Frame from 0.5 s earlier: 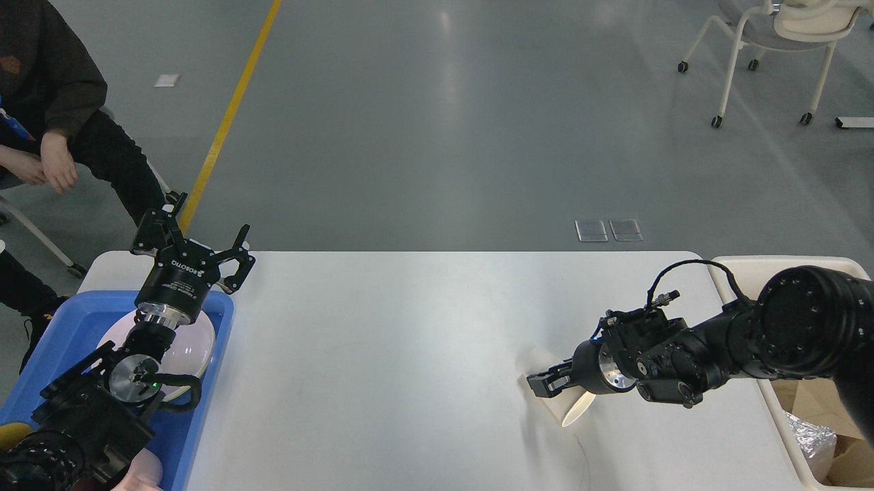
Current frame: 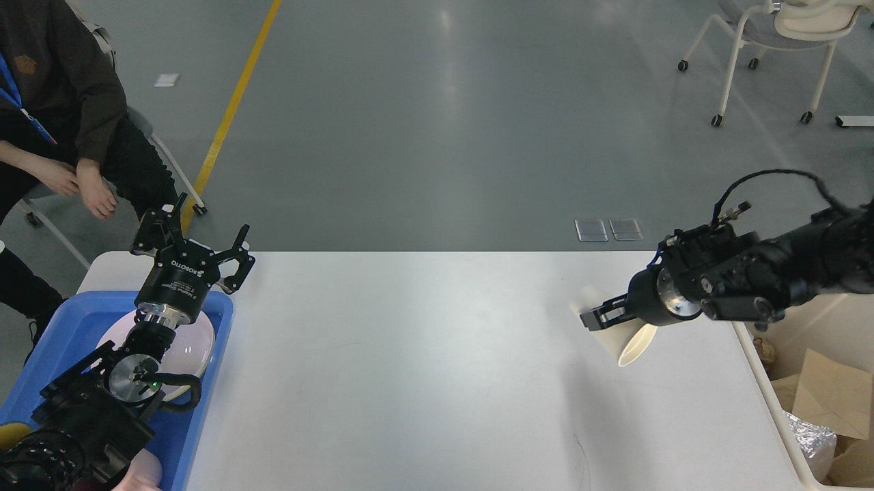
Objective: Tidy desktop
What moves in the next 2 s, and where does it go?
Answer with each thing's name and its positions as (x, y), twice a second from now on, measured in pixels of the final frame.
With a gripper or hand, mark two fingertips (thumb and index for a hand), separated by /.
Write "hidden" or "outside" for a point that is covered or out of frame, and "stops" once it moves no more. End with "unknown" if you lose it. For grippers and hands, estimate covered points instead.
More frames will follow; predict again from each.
white paper cup: (615, 327) (759, 206) hidden (830, 352) (748, 346)
human hand on the left: (75, 180)/(79, 195) (76, 188)/(78, 207) (74, 191)/(84, 209) (84, 187)/(98, 206) (74, 175)/(87, 202)
human hand on the right: (85, 203)/(101, 218) (86, 229)/(103, 244) (45, 219)/(70, 231) (38, 187)/(59, 204) (7, 143)/(26, 168)
robot's right gripper: (611, 304)/(611, 304) (745, 198)/(745, 198) outside (805, 339)/(871, 343) (801, 228)/(859, 249)

